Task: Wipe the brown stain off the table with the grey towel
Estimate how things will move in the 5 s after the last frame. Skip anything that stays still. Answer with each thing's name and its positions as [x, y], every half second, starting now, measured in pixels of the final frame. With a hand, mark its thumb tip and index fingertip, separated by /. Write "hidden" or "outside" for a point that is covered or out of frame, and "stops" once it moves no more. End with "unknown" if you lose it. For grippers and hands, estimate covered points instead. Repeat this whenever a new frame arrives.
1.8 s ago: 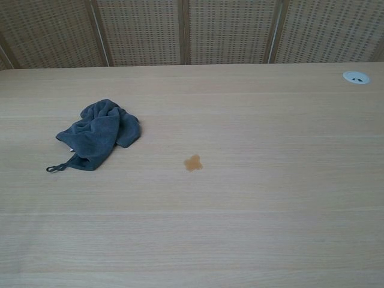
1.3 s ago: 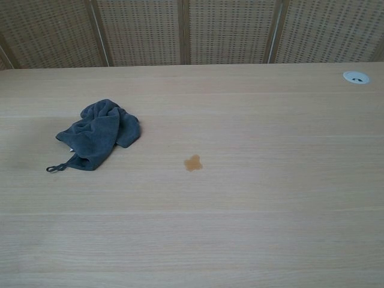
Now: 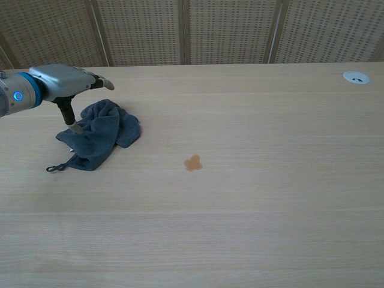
grey towel: [99, 134] [99, 134] [92, 138] [98, 127] [116, 111] [139, 121] [166, 130] [200, 128] [212, 127] [217, 143] [211, 156]
five-fingered robot hand: [82, 132]/[113, 89] [87, 139]/[112, 106] [84, 142]/[98, 119] [87, 129]/[95, 109] [96, 113]/[102, 92] [108, 120]/[117, 99] [132, 124]/[143, 107] [171, 123]/[184, 106] [188, 123]/[202, 106] [199, 137]/[212, 122] [192, 150]/[205, 137]

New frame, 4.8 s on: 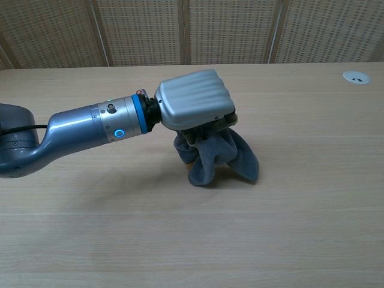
grey towel: [215, 152] [205, 161] [168, 154] [180, 150] [186, 147] [164, 144] [159, 141] [186, 129] [213, 125] [185, 139] [127, 120]
five-fingered robot hand: [197, 146]/[210, 133] [184, 157]/[197, 142] [143, 151]/[155, 134] [160, 146]/[172, 129] [169, 142]/[181, 125] [142, 142]/[155, 124] [140, 139]/[152, 120] [172, 125]/[182, 106] [197, 122]/[207, 101] [170, 133]/[181, 115] [110, 115]/[121, 96]

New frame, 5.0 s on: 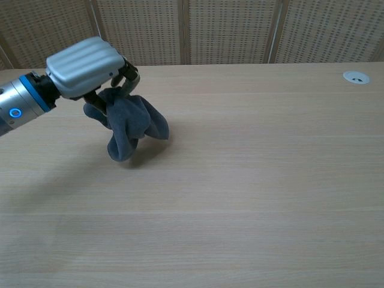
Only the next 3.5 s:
grey towel: [127, 120] [94, 68] [96, 73] [66, 103] [44, 133] [38, 156] [40, 159] [40, 159]
five-fingered robot hand: [110, 115]/[121, 96] [68, 60]/[76, 35] [68, 60]/[75, 35] [45, 82]/[72, 30] [8, 100]/[52, 45] [0, 144]/[29, 92] [0, 149]/[33, 96] [0, 123]/[19, 65]

